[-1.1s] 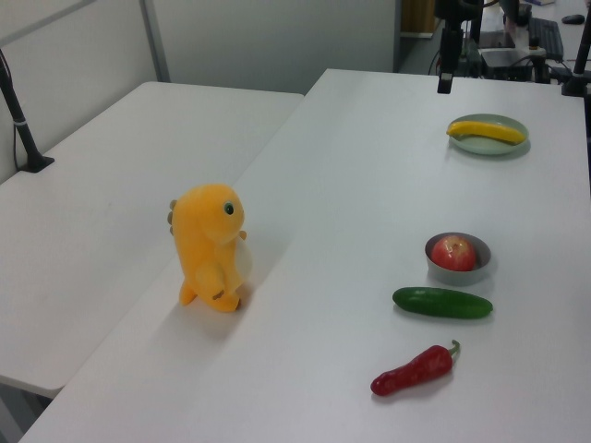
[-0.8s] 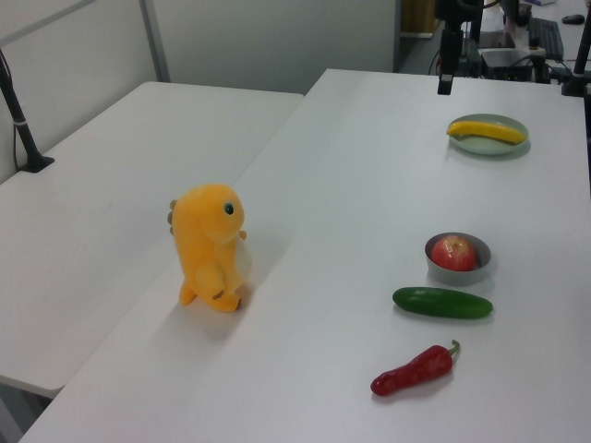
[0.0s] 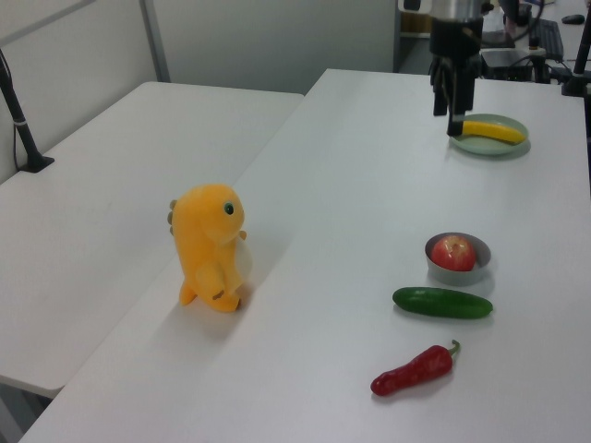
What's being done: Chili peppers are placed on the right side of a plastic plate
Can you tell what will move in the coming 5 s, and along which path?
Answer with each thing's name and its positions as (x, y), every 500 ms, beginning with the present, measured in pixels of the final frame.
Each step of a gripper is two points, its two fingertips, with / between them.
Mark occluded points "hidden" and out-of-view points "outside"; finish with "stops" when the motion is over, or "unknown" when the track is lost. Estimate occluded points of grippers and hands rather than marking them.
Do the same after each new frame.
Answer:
red chili pepper: (416, 370) (416, 370) (416, 370) (416, 370) (416, 370) (407, 367) (400, 364) (396, 363) (375, 325) (347, 253) (344, 175)
gripper: (440, 117)/(453, 135) (445, 188)/(473, 211) (439, 256)/(470, 282) (433, 307)/(462, 339) (431, 335)/(457, 369) (438, 353)/(448, 367) (440, 356)/(446, 364) (438, 355)/(442, 360) (419, 320)/(422, 325) (389, 259)/(391, 264) (379, 187)/(379, 190)

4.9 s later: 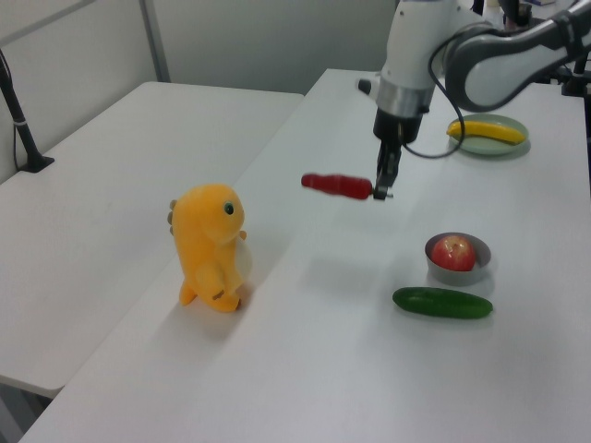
red chili pepper: (341, 186) (360, 121) (404, 83) (460, 74) (489, 91) (492, 100) (492, 104) (492, 109) stops
gripper: (380, 197)/(380, 201) (392, 130)/(391, 132) (435, 93)/(434, 96) (494, 82)/(494, 84) (522, 96)/(522, 98) (524, 103)/(525, 106) (523, 103)/(524, 108) (521, 91)/(525, 108) (517, 55)/(516, 67) (520, 13)/(510, 13) (491, 33)/(476, 39)

